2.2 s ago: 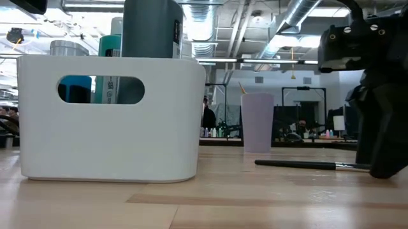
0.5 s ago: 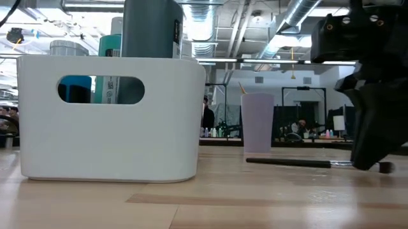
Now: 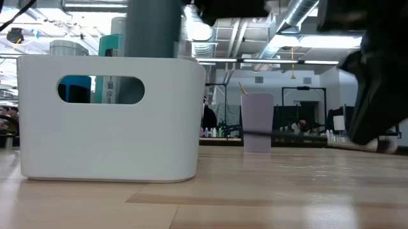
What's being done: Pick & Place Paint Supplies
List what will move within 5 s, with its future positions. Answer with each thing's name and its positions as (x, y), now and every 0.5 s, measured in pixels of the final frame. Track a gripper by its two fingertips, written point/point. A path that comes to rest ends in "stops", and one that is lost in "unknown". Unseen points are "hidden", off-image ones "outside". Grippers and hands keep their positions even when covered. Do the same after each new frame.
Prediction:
black-handled brush: (320, 139) (307, 94) (289, 46) (277, 11) (275, 11) (277, 11) hidden hidden hidden hidden hidden
robot's left gripper: (267, 21)/(267, 6) (264, 19)/(262, 4) (261, 16)/(259, 3) (255, 29)/(253, 19) (255, 27)/(254, 20) (254, 24)/(254, 24) (251, 24)/(251, 23) outside outside outside outside
robot's right gripper: (353, 144)/(353, 144) (344, 99)/(344, 99) (320, 51)/(320, 51) (306, 17)/(306, 17) (305, 17)/(305, 17) (304, 16)/(303, 17) outside outside outside outside outside

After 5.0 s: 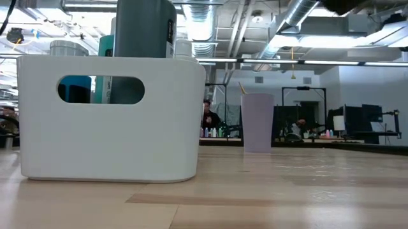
black-handled brush: hidden hidden hidden hidden hidden hidden hidden (212, 2) (254, 52) (256, 76) hidden
robot's right gripper: outside outside outside outside outside outside outside outside (251, 36)/(251, 36) (251, 65)/(252, 65) (253, 76)/(257, 77)

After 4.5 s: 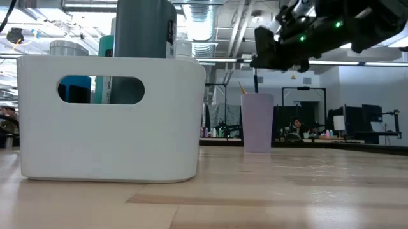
robot's right gripper: (251, 65)/(252, 65) (253, 76)/(257, 77) (252, 68)/(259, 70) (270, 7)/(274, 19) outside (391, 39)/(398, 52) outside outside outside outside outside

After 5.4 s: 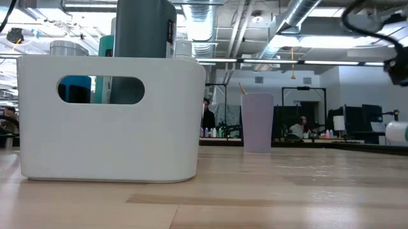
green paint bottle with white cap: (407, 134) (365, 78) hidden hidden hidden hidden hidden hidden hidden hidden hidden
robot's right gripper: outside (390, 97)/(393, 102) outside outside outside outside outside outside outside outside outside

